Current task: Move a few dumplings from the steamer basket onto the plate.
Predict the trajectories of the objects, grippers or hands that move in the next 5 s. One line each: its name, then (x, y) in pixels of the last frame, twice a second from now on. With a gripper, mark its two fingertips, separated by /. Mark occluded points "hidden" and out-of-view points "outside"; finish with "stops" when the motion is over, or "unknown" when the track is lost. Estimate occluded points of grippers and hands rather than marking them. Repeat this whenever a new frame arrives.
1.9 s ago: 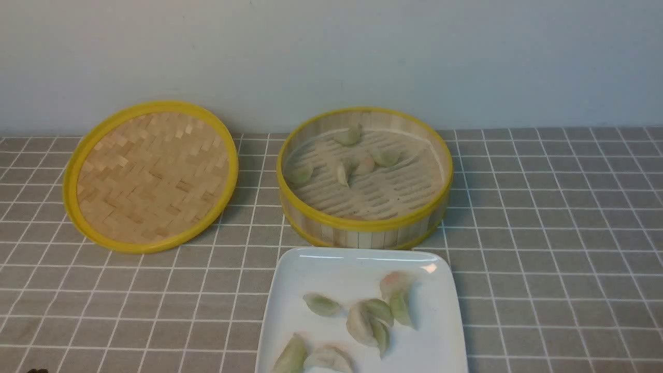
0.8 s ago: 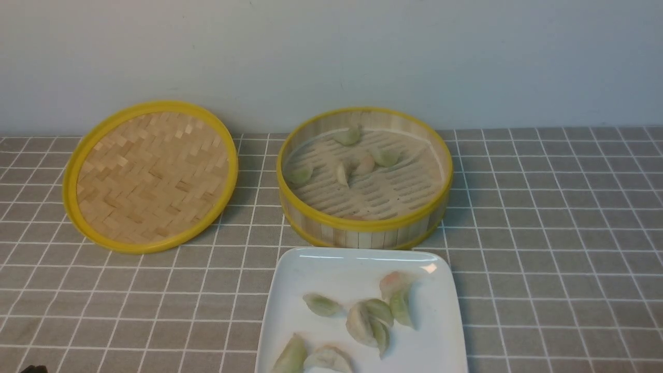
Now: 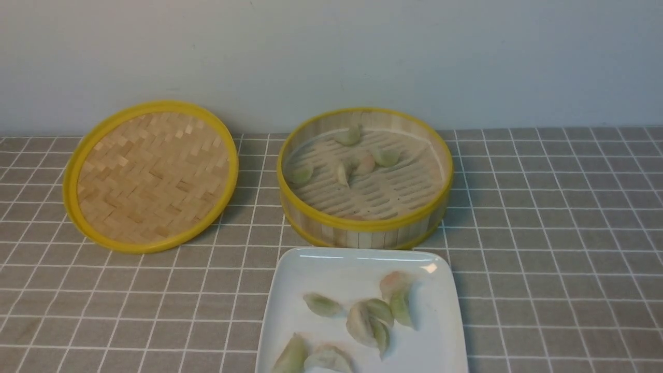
pale green dumpling: (300, 175) (300, 175) (300, 175) hidden hidden hidden (321, 142) (337, 163) (331, 235) (325, 307) (325, 307)
robot's left gripper: outside (172, 155)/(172, 155) (291, 148)/(291, 148) (299, 149)/(319, 160) (304, 164)/(326, 178) (312, 173)/(320, 178) (340, 85)/(351, 89) (338, 218)/(350, 224) (334, 270)/(353, 283) (315, 184)/(320, 187) (169, 216)/(169, 216)
robot's right gripper: outside outside outside outside outside (654, 320)/(654, 320) (635, 317)/(635, 317) (629, 312)/(629, 312) (625, 280)/(625, 280) (560, 101)/(560, 101) (406, 95)/(409, 94)

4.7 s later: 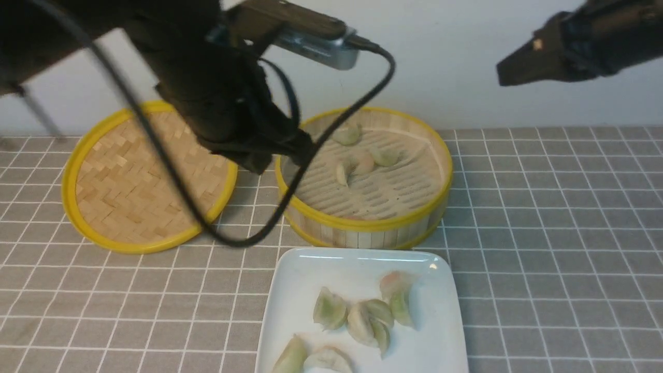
pale green dumpling: (387, 157) (387, 157) (387, 157) (391, 174) (411, 258) (430, 341) hidden hidden hidden hidden hidden
robot's left gripper: (258, 166)/(258, 166) (103, 211)/(103, 211) (44, 212)/(44, 212) (40, 209)/(40, 209) (36, 210)/(36, 210) (35, 211)/(35, 211) (35, 212)/(35, 212) (38, 213)/(38, 213) (66, 182)/(66, 182) (79, 213)/(79, 213) (14, 330)/(14, 330)
robot's right gripper: (496, 72)/(496, 72) (389, 131)/(399, 125) (374, 163)/(392, 147) (382, 157)/(393, 148) (403, 91)/(413, 87) (408, 328)/(419, 321) (390, 342)/(419, 325) (498, 186)/(498, 186) outside outside outside

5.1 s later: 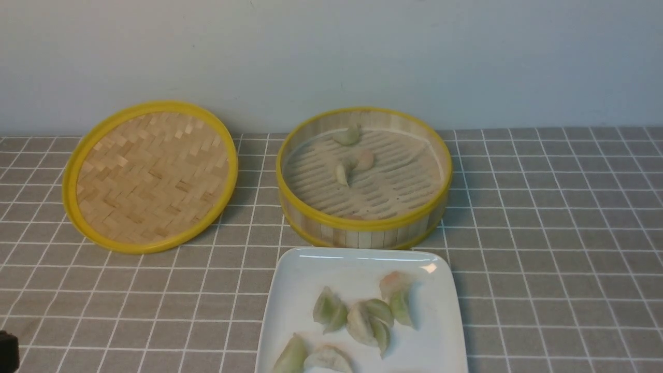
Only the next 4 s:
robot's left gripper: (7, 353)/(7, 353) (19, 289)/(19, 289) (38, 367)/(38, 367) outside stops

